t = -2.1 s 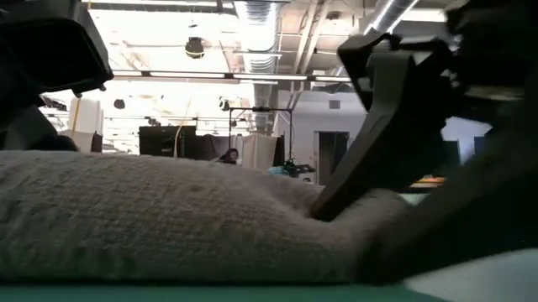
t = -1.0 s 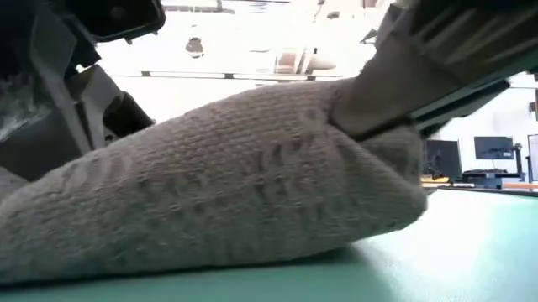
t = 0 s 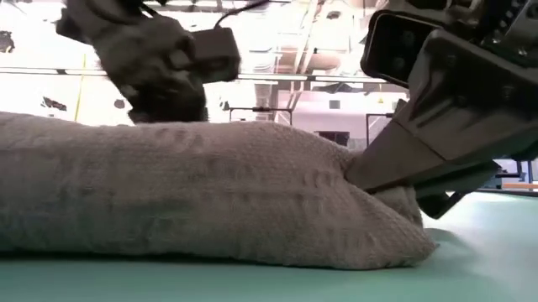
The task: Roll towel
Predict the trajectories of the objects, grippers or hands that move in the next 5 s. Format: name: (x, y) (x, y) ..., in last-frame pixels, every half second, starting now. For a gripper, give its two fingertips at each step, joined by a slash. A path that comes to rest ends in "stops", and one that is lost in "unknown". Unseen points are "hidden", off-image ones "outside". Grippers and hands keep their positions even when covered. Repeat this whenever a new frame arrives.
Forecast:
gray woven towel: (193, 191) (190, 191) (189, 191) (182, 187) (181, 192) (181, 188) (176, 181) (164, 180) (150, 182) (150, 191) (151, 195)
left gripper: (156, 168)/(185, 168) (193, 175)/(214, 173) (228, 182)/(244, 180) (232, 183)/(248, 181) (248, 186)/(263, 184) (160, 177)/(184, 173) (71, 177)/(105, 173) (45, 157)/(76, 152) (50, 118)/(69, 111) (66, 155)/(82, 150) (78, 177)/(93, 174)
right gripper: (347, 176)/(368, 191) (342, 176)/(364, 191) (341, 176)/(363, 190) (328, 167)/(350, 182) (325, 174)/(348, 186) (317, 163)/(342, 175) (311, 148)/(334, 161) (295, 150)/(316, 162) (270, 163)/(291, 172) (273, 146)/(287, 159) (243, 153)/(254, 162)

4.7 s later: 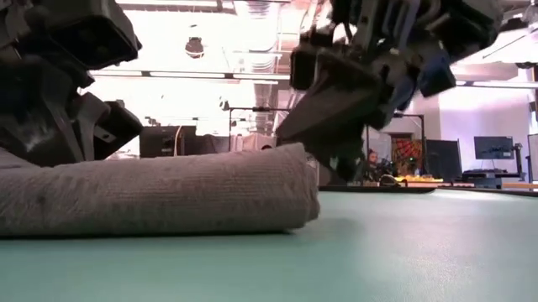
gray woven towel: (151, 195) (151, 195) (141, 195) (140, 195) (141, 195) (140, 195) (133, 195) (138, 186) stops
left gripper: (74, 178)/(89, 174) (81, 176)/(95, 174) (59, 185)/(75, 181) (65, 185)/(80, 182) (77, 185)/(92, 181) (79, 177)/(95, 173) (81, 141)/(101, 129) (86, 109)/(99, 98) (0, 86)/(13, 70) (0, 101)/(1, 82) (0, 143)/(1, 127)
right gripper: (277, 136)/(288, 151) (220, 164)/(231, 169) (222, 180)/(235, 183) (240, 124)/(251, 124) (262, 50)/(271, 45) (270, 190)/(251, 148) (244, 201)/(256, 168) (241, 178)/(257, 174) (239, 176)/(258, 176) stops

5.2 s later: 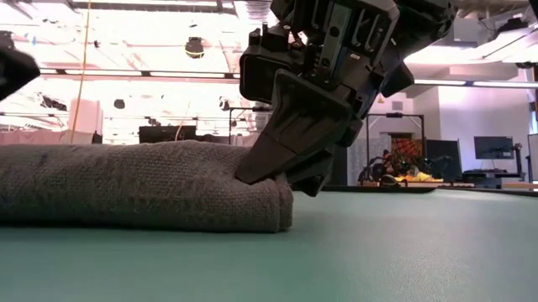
gray woven towel: (139, 185) (141, 188) (124, 180) (112, 168) (104, 175) (98, 183) (85, 188) (74, 192) (74, 200) (74, 211) (73, 198)
left gripper: (0, 164)/(0, 147) (0, 197)/(0, 172) (0, 168)/(0, 159) (0, 141)/(0, 138) (0, 138)/(0, 138) (0, 145)/(0, 145) (0, 147)/(0, 147) (0, 132)/(0, 129) (0, 114)/(0, 107) (0, 109)/(0, 101) (39, 148)/(58, 143)
right gripper: (237, 176)/(256, 177) (238, 176)/(257, 177) (215, 152)/(235, 156) (202, 130)/(223, 137) (207, 126)/(226, 129) (196, 105)/(200, 93) (151, 162)/(160, 144) (109, 201)/(129, 193) (99, 199)/(120, 197) (86, 201)/(109, 200) (74, 179)/(98, 180)

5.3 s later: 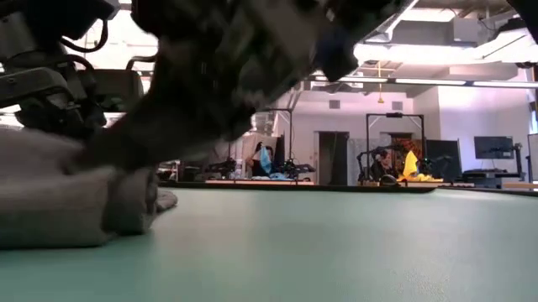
gray woven towel: (72, 190) (71, 189) (74, 189) (78, 186) (84, 189) (83, 188) (82, 186) (77, 186) (83, 186) stops
left gripper: (63, 172)/(92, 168) (118, 143)/(126, 137) (92, 124)/(109, 116) (3, 129)/(25, 120) (0, 183)/(0, 168) (0, 176)/(0, 168) (0, 175)/(0, 168) (0, 174)/(0, 168) (0, 180)/(0, 172) (0, 190)/(0, 182) (0, 197)/(0, 189)
right gripper: (67, 166)/(91, 168) (92, 174)/(111, 176) (99, 180)/(118, 180) (107, 174)/(126, 176) (119, 166)/(135, 171) (135, 154)/(150, 162) (125, 171)/(142, 178) (145, 195)/(160, 195) (177, 180)/(187, 176) (196, 140)/(203, 135) (136, 138)/(147, 123)

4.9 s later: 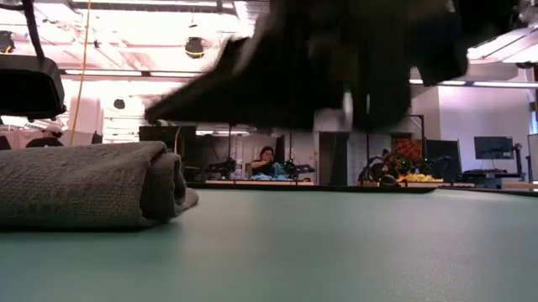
gray woven towel: (88, 186) (80, 193) (86, 187) (92, 182) (96, 178) (98, 180) (102, 183) (99, 178) (91, 173) stops
left gripper: (0, 197)/(0, 189) (0, 197)/(0, 189) (0, 162)/(12, 156) (0, 127)/(25, 122) (0, 94)/(13, 87) (0, 120)/(0, 102) (0, 186)/(0, 168) (0, 165)/(0, 157) (0, 193)/(0, 185) (0, 193)/(0, 185) (0, 185)/(0, 177)
right gripper: (147, 117)/(156, 109) (92, 221)/(113, 180) (116, 203)/(136, 180) (140, 185)/(158, 181) (160, 174)/(177, 179) (159, 174)/(176, 179) (158, 172)/(175, 177) (156, 159)/(174, 168) (170, 147)/(185, 168) (135, 65)/(133, 53) (125, 79)/(127, 66)

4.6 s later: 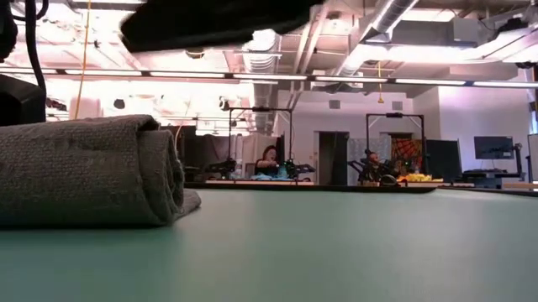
gray woven towel: (91, 173) (90, 173) (89, 172) (87, 173) (86, 179) (100, 189) (101, 187) (103, 185) stops
left gripper: (0, 193)/(0, 185) (0, 182)/(0, 176) (0, 172)/(0, 167) (3, 158)/(8, 152) (18, 145)/(41, 134) (25, 189)/(44, 183) (24, 189)/(42, 183) (17, 190)/(36, 184) (10, 191)/(29, 185) (11, 187)/(29, 182) (46, 166)/(59, 163)
right gripper: (128, 49)/(123, 30) (125, 87)/(128, 75) (122, 125)/(134, 120) (129, 160)/(147, 162) (166, 179)/(181, 186) (172, 160)/(185, 171) (193, 117)/(204, 122) (193, 136)/(204, 140) (192, 154)/(205, 158) (180, 157)/(194, 161) (122, 95)/(136, 106)

